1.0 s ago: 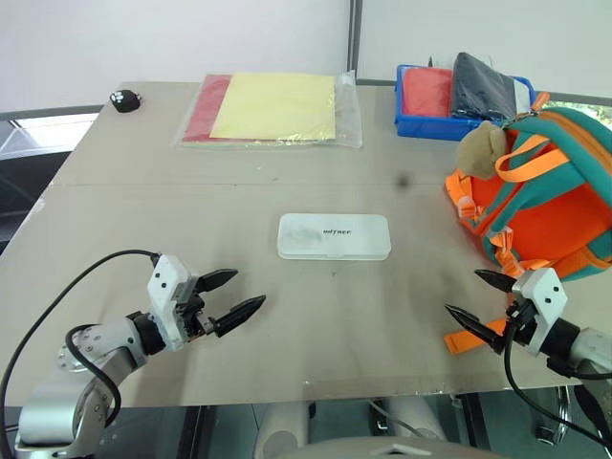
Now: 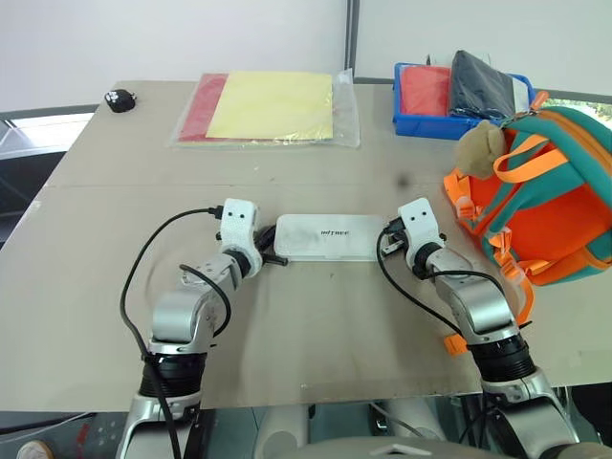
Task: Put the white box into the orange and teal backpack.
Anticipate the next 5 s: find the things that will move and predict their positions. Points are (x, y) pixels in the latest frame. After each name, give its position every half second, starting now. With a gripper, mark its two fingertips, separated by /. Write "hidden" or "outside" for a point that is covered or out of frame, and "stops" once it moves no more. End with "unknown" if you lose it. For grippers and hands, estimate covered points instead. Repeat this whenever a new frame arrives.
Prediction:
white plastic box: (332, 237) (330, 265) (328, 275) (324, 273) (322, 252) (326, 220) (302, 202) (232, 169) (184, 166) (259, 167) (359, 172)
orange and teal backpack: (543, 196) (543, 196) (543, 196) (543, 196) (543, 196) (543, 195) (514, 186) (443, 171) (419, 182) (428, 190) (441, 195)
beige plush keychain: (481, 150) (481, 150) (481, 150) (481, 150) (481, 150) (482, 150) (445, 146) (351, 137) (334, 181) (368, 206) (357, 216)
left gripper: (284, 228)/(289, 232) (260, 263)/(272, 269) (246, 283)/(266, 285) (286, 284)/(295, 277) (309, 260)/(314, 255) (315, 229)/(320, 223) (294, 211)/(298, 205) (231, 181)/(233, 175) (185, 185)/(186, 176) (249, 186)/(253, 182) (348, 186)/(350, 196)
right gripper: (379, 235)/(382, 229) (381, 257)/(385, 252) (380, 260)/(384, 254) (375, 256)/(378, 251) (399, 251)/(418, 243) (457, 228)/(493, 210) (457, 187)/(479, 170) (381, 158)/(396, 152) (357, 216)/(367, 212) (404, 224)/(415, 218) (390, 220)/(402, 214)

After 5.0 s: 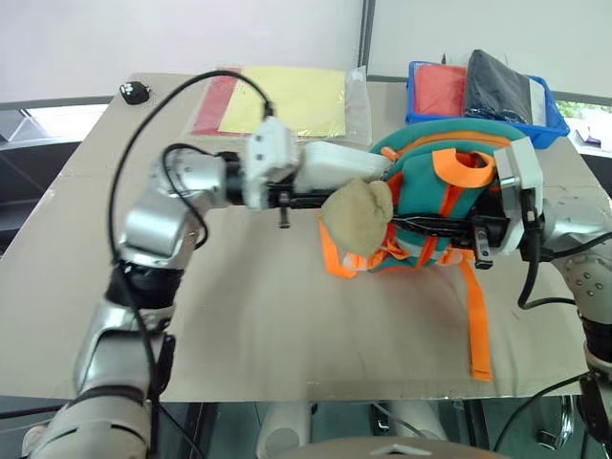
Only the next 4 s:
orange and teal backpack: (441, 195) (433, 191) (425, 190) (422, 188) (424, 189) (416, 180) (392, 159) (409, 153) (424, 170)
beige plush keychain: (357, 216) (346, 200) (335, 182) (328, 164) (332, 168) (319, 180) (276, 204) (306, 194) (324, 221)
left gripper: (348, 186)/(350, 196) (355, 184)/(359, 189) (338, 186)/(343, 185) (319, 179)/(326, 173) (330, 172)/(339, 187) (316, 184)/(318, 196) (268, 214)/(272, 219) (302, 206)/(306, 209) (278, 210)/(307, 229)
right gripper: (390, 220)/(402, 214) (388, 216)/(400, 210) (389, 215)/(401, 210) (390, 215)/(403, 210) (392, 216)/(404, 211) (404, 192)/(415, 187) (432, 137)/(440, 131) (444, 127)/(452, 122) (422, 216)/(461, 185)

